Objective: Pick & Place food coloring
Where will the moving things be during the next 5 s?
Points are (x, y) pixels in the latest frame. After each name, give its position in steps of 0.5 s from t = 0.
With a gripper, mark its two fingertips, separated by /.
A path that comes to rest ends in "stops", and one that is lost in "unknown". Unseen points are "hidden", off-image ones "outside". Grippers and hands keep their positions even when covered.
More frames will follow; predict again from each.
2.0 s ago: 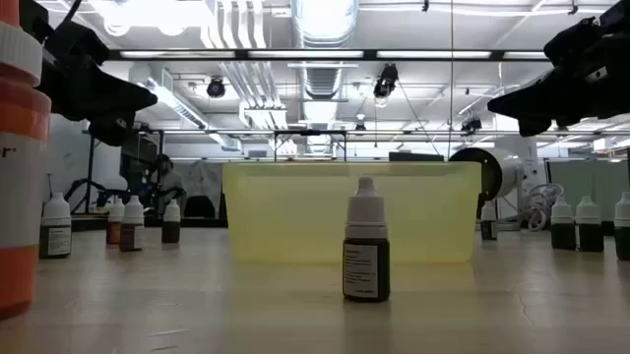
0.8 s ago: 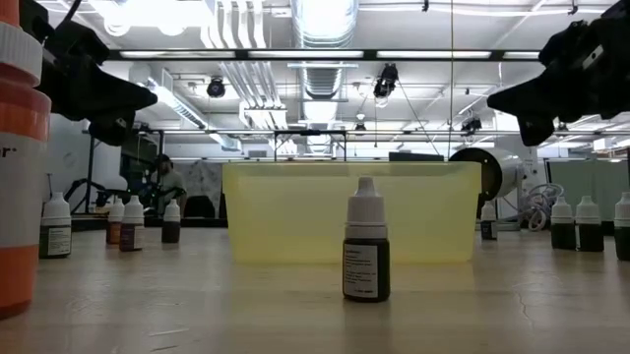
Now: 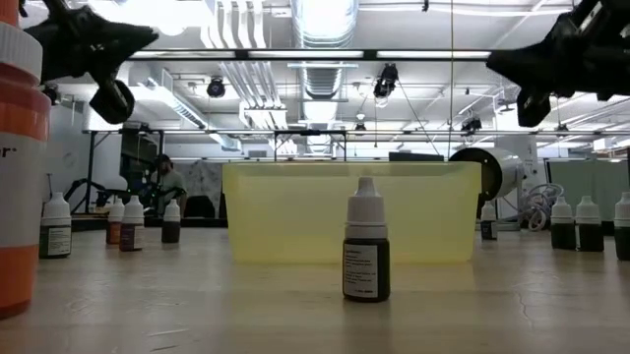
robot's left gripper: (161, 41)/(161, 41) outside outside outside outside outside outside outside stops
robot's right gripper: (485, 61)/(485, 61) outside outside outside outside outside outside outside outside (475, 22)/(461, 49) (475, 93)/(468, 106)

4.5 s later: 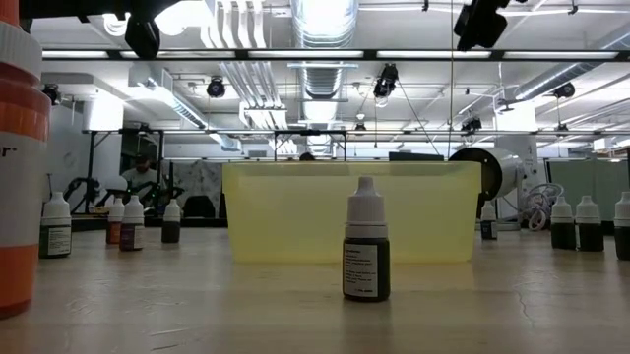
dark food coloring bottle with white cap: (488, 221) (488, 221) (488, 221) (488, 221) (488, 221) (488, 221) (486, 217) (473, 194) (461, 171) (440, 151) (407, 134)
robot's left gripper: outside outside outside outside outside (199, 4)/(199, 4) (199, 6)/(199, 6) (199, 12)/(199, 12) stops
robot's right gripper: (475, 22)/(461, 49) (475, 93)/(468, 106) (481, 146)/(476, 153) (502, 190)/(496, 194) (496, 205)/(487, 207) (494, 223)/(483, 224) (488, 221)/(479, 222) (487, 222)/(482, 222) (487, 217)/(485, 218) (413, 125)/(412, 128) (385, 68)/(384, 72)

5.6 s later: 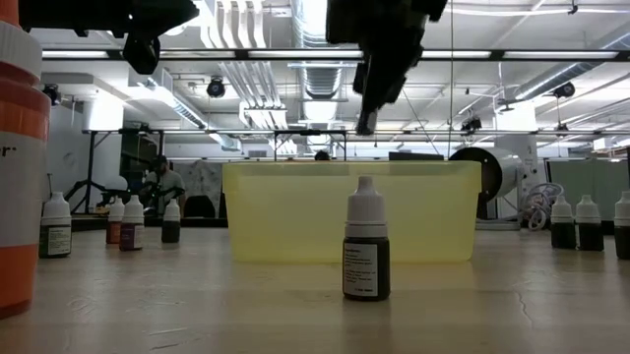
robot's right gripper: (367, 114)/(365, 118) (372, 196)/(371, 198) (368, 215)/(368, 215) (366, 224)/(366, 225) (367, 227)/(366, 228) (364, 219)/(363, 221) (375, 154)/(373, 163) (415, 94)/(412, 109) (509, 100)/(496, 117) (566, 135)/(553, 149) (547, 148)/(548, 160)

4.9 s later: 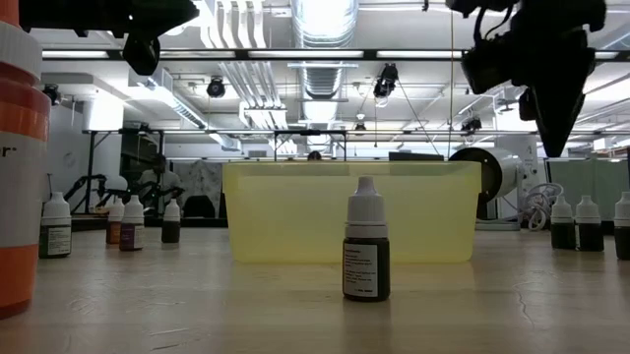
robot's right gripper: (554, 143)/(553, 156) (518, 143)/(518, 153) (518, 133)/(522, 144) (534, 122)/(532, 134) (496, 69)/(495, 87) (501, 8)/(497, 34) outside/(502, 22) outside/(506, 2) outside outside/(503, 4) outside/(508, 10)

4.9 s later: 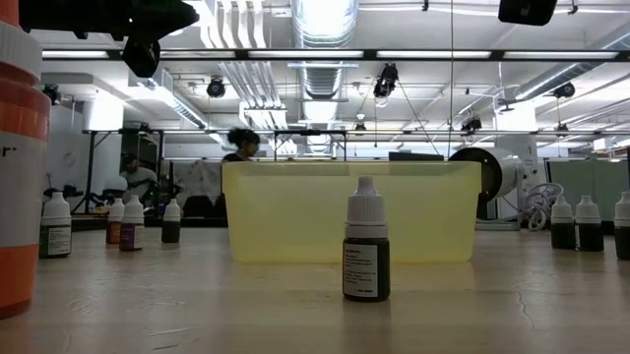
robot's right gripper: outside/(508, 10) (519, 20)/(524, 41) (533, 81)/(555, 92) (511, 98)/(537, 112) (527, 120)/(554, 132) (521, 135)/(546, 145) (522, 155)/(542, 159) (532, 186)/(551, 188) (548, 201)/(565, 202) (555, 216)/(572, 217) (557, 222)/(572, 223)

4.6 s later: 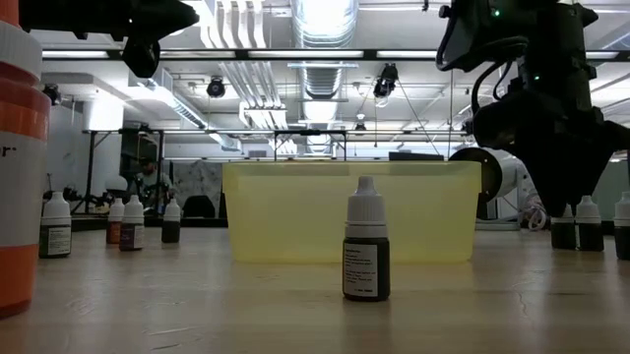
dark food coloring bottle with white cap: (562, 224) (558, 218) (554, 211) (529, 185) (456, 133) (412, 143) (405, 176) hidden hidden hidden hidden
robot's right gripper: (556, 218)/(572, 218) (557, 223)/(571, 224) (561, 225)/(567, 225) (525, 186)/(529, 188) (454, 133)/(456, 136) (412, 138)/(413, 141) (406, 157)/(404, 159) (413, 198)/(410, 198) (404, 206)/(402, 206) (400, 212)/(398, 211) (403, 219)/(401, 219)

